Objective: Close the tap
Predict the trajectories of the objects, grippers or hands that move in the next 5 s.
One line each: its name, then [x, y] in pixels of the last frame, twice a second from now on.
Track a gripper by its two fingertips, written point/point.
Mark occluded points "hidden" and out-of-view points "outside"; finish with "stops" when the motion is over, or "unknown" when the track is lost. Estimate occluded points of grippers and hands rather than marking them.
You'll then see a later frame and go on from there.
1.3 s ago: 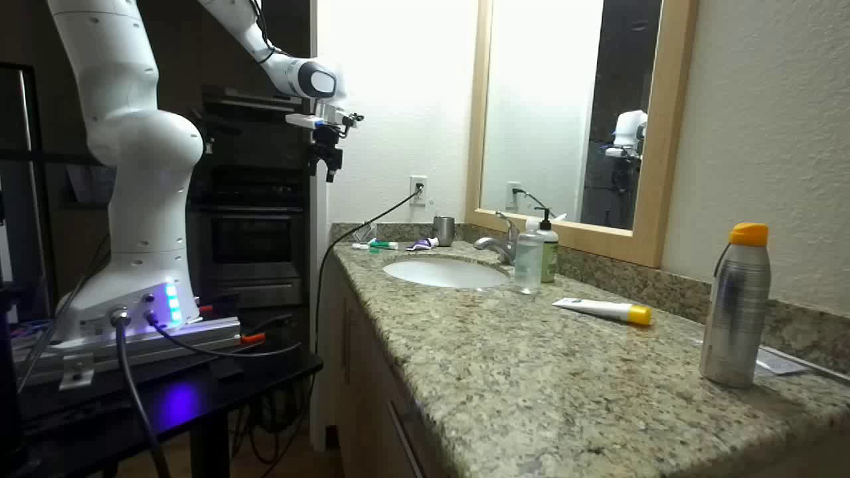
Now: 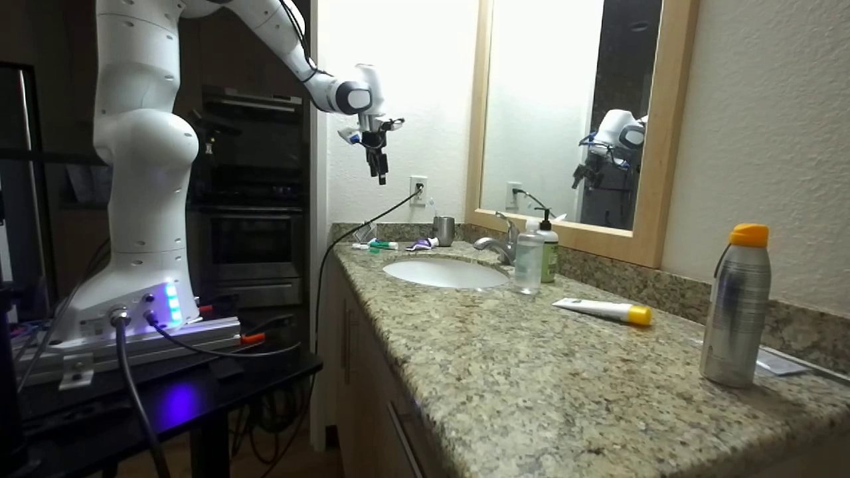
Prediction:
gripper: [383, 184]/[374, 176] [422, 165]/[419, 154] [426, 157]/[426, 144] [468, 159]/[474, 142] [519, 152]/[524, 135] [513, 163]/[522, 155] [497, 172]/[509, 172] [489, 200]/[502, 201] [493, 216]/[504, 215] [484, 218]/[495, 223] [479, 212]/[490, 222]

